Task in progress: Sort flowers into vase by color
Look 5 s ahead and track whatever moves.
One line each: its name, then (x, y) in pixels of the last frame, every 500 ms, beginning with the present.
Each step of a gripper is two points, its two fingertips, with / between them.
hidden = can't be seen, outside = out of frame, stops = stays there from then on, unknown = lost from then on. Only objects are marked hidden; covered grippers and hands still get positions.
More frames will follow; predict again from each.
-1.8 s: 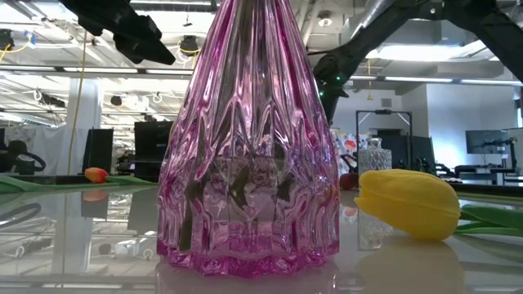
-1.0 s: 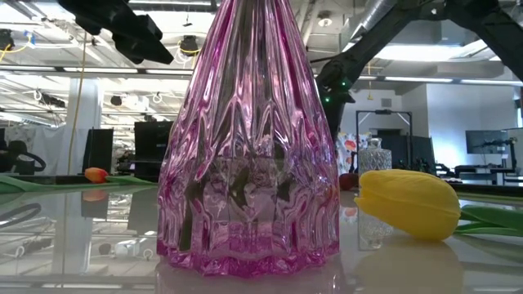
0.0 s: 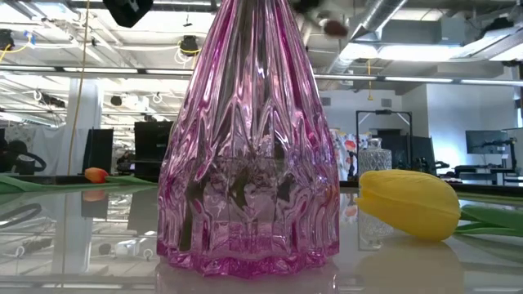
dark red tulip: (302, 20) hidden hidden hidden hidden (196, 21) (197, 29) (200, 30) (196, 28) (174, 10) hidden
robot's left gripper: outside outside outside outside (189, 22)/outside (189, 35)/(189, 2) (193, 44)/(194, 18) (194, 30)/(194, 29) (201, 29)/(201, 29) outside outside
robot's right gripper: (297, 11)/(297, 12) outside outside outside (253, 16)/(252, 16) (235, 31)/(235, 30) (234, 32)/(233, 31) (230, 31)/(228, 28) (241, 33)/(230, 17) outside/(320, 3) outside

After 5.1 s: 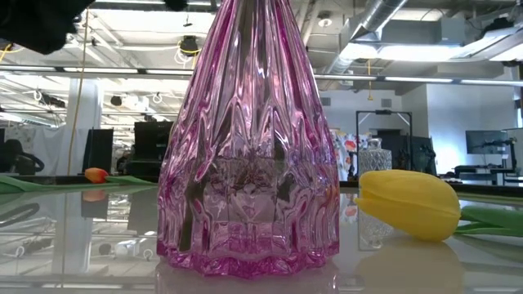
pink glass vase: (248, 147) (248, 147) (248, 147) (248, 147) (248, 147) (248, 147) (232, 144) (228, 142) (220, 141) (212, 140) (204, 140)
dark red tulip: hidden hidden hidden hidden hidden (260, 16) (244, 20) (233, 29) (224, 37) (216, 45) (208, 53)
robot's right gripper: outside outside outside outside/(361, 0) outside outside outside/(366, 1) outside/(368, 6) stops

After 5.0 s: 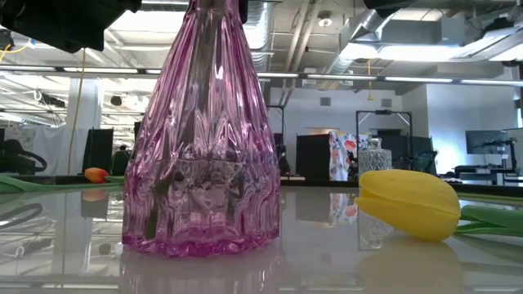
pink glass vase: (204, 140) (197, 140) (195, 140) (195, 140) (195, 140) (194, 141) (186, 143) stops
dark red tulip: (208, 53) (203, 62) (201, 66) (200, 68) (199, 69) (199, 70) (190, 72) stops
yellow tulip: (445, 209) (445, 209) (445, 209) (445, 209) (445, 209) (445, 209) (447, 204) (343, 63) (350, 41) (368, 48) (365, 55)
robot's left gripper: outside outside outside outside (110, 82)/(77, 66) (121, 55)/(88, 35) (154, 73)/(131, 61) (186, 76)/(168, 68) (205, 86)/(193, 80) (227, 78)/(218, 73) (228, 87)/(221, 82)
robot's right gripper: outside/(368, 4) outside/(370, 5) outside/(372, 10) (478, 12)/(451, 42) outside outside outside (379, 68)/(379, 68) (353, 43)/(353, 43) (367, 62)/(367, 62) (365, 63)/(365, 63)

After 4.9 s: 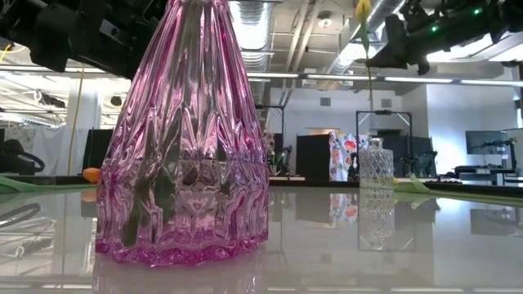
yellow tulip: (366, 52) (361, 68) (356, 83) (351, 98) stops
yellow tulip: (433, 190) (433, 190) (433, 190) (433, 190) (433, 190) (433, 190) (436, 188) (410, 139) (395, 110) (382, 89) (374, 77)
robot's right gripper: (366, 66)/(366, 66) (361, 76)/(361, 76) (365, 98)/(369, 100) (408, 122)/(415, 126) (432, 174)/(441, 174) (430, 194)/(437, 192) (441, 194)/(441, 193) (416, 146)/(416, 146) (378, 54)/(378, 54) (373, 66)/(373, 67) (369, 76)/(369, 76)

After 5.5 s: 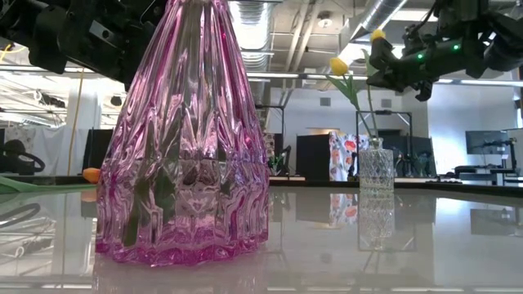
yellow tulip: (371, 81) (369, 80) (363, 80) (365, 88) (368, 96) (370, 103) stops
orange-red tulip: (33, 186) (33, 186) (33, 186) (33, 186) (33, 186) (33, 186) (33, 186) (33, 186) (45, 178) (109, 134) (143, 114)
robot's left gripper: (225, 92)/(217, 86) (224, 95)/(216, 90) (223, 96)/(216, 90) (222, 95)/(214, 89) (216, 109)/(208, 101) (158, 115)/(161, 112) (54, 155)/(64, 155) (46, 188)/(56, 190) (55, 192)/(56, 192) (205, 101)/(205, 101) (217, 93)/(217, 93)
robot's right gripper: (368, 83)/(368, 83) (366, 84)/(366, 84) (360, 81)/(362, 82) (365, 95)/(370, 96) (375, 95)/(382, 98) (370, 65)/(368, 75) (363, 85)/(358, 93) (365, 110)/(359, 116) (361, 101)/(356, 108) (333, 63)/(325, 54) (266, 83)/(262, 64)

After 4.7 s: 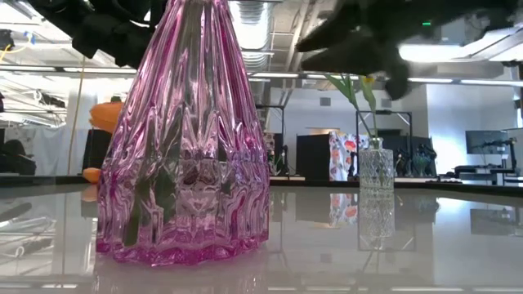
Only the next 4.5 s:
orange-red tulip: (135, 117) hidden (176, 110) (197, 103) (233, 91) (360, 45) (363, 53) (357, 59) (355, 64) (343, 87)
robot's left gripper: (213, 86)/(213, 86) (221, 105)/(221, 105) (243, 98)/(243, 98) (241, 106)/(241, 106) (237, 97)/(240, 87) (231, 106)/(234, 101) (232, 105)/(235, 99) (230, 106)/(233, 100) (228, 108)/(231, 102) (228, 109)/(230, 103)
robot's right gripper: (305, 68)/(300, 52) (250, 92)/(246, 73) (247, 120)/(242, 102) (248, 113)/(247, 110) (275, 111)/(275, 111) (352, 44)/(352, 45) (359, 58)/(359, 58) (355, 71)/(356, 71) (355, 80)/(356, 81) (356, 87)/(361, 88)

